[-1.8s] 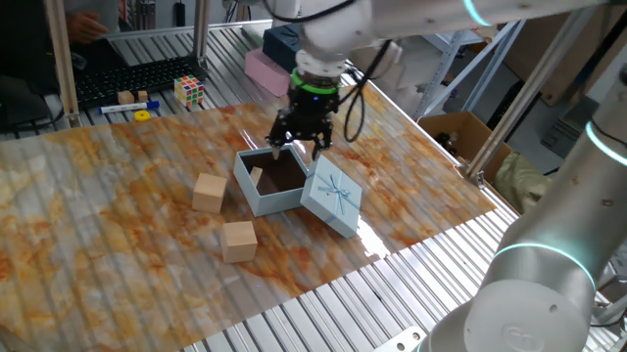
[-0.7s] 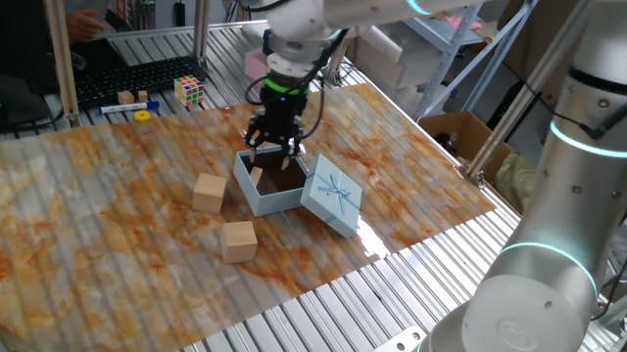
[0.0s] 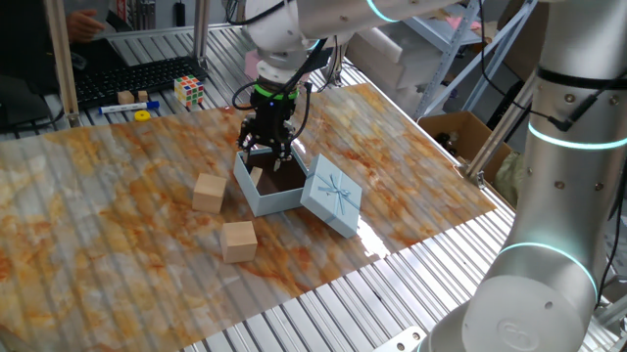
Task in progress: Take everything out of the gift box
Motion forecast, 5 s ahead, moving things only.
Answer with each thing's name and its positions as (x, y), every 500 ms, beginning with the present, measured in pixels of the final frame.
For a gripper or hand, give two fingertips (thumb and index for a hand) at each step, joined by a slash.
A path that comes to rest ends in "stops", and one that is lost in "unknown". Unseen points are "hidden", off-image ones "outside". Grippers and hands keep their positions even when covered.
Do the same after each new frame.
gripper: (248, 163)/(272, 170) (250, 163)/(273, 170) (250, 164)/(273, 171) (249, 165)/(272, 173) (249, 167)/(271, 175) (249, 170)/(271, 179) (248, 171)/(270, 180) (248, 172)/(269, 182) stops

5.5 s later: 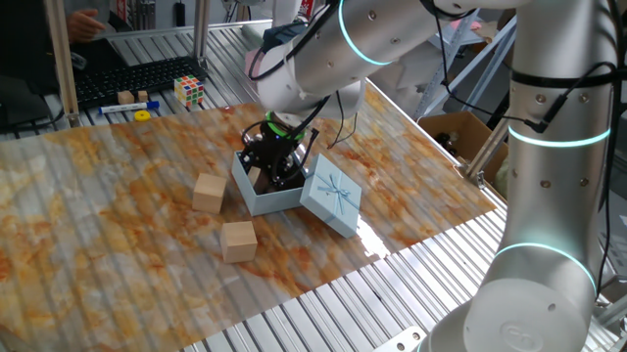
small wooden block: (253, 178) (253, 178) (254, 179) (255, 180) (255, 179) (255, 174) (256, 166) (248, 160) (237, 153) (225, 154) (215, 161)
gripper: (245, 175)/(265, 188) (245, 175)/(263, 188) (250, 180)/(257, 185) (250, 180)/(257, 184) (250, 178)/(258, 183) (253, 173)/(261, 178) (251, 167)/(260, 170) (249, 159)/(258, 161) (233, 156)/(243, 157) (212, 159)/(222, 161) (205, 167)/(215, 169)

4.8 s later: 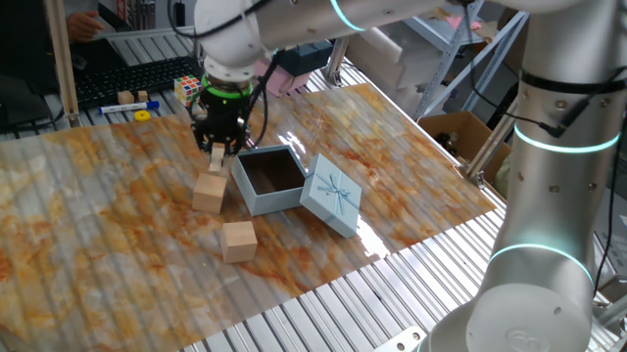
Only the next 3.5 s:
small wooden block: (217, 157) (214, 166) (212, 174) (212, 177) (212, 180) stops
human hand: (96, 14)/(104, 27) (96, 13)/(103, 27) (96, 13)/(103, 27) (94, 13)/(102, 27) (93, 13)/(101, 27) (92, 13)/(100, 27) (124, 26)/(128, 41) (156, 39)/(156, 55)
gripper: (211, 163)/(221, 165) (204, 169)/(214, 170) (206, 178)/(216, 179) (206, 185)/(216, 185) (205, 187)/(215, 188) (205, 188)/(214, 188) (202, 187)/(217, 188) (197, 183)/(227, 183)

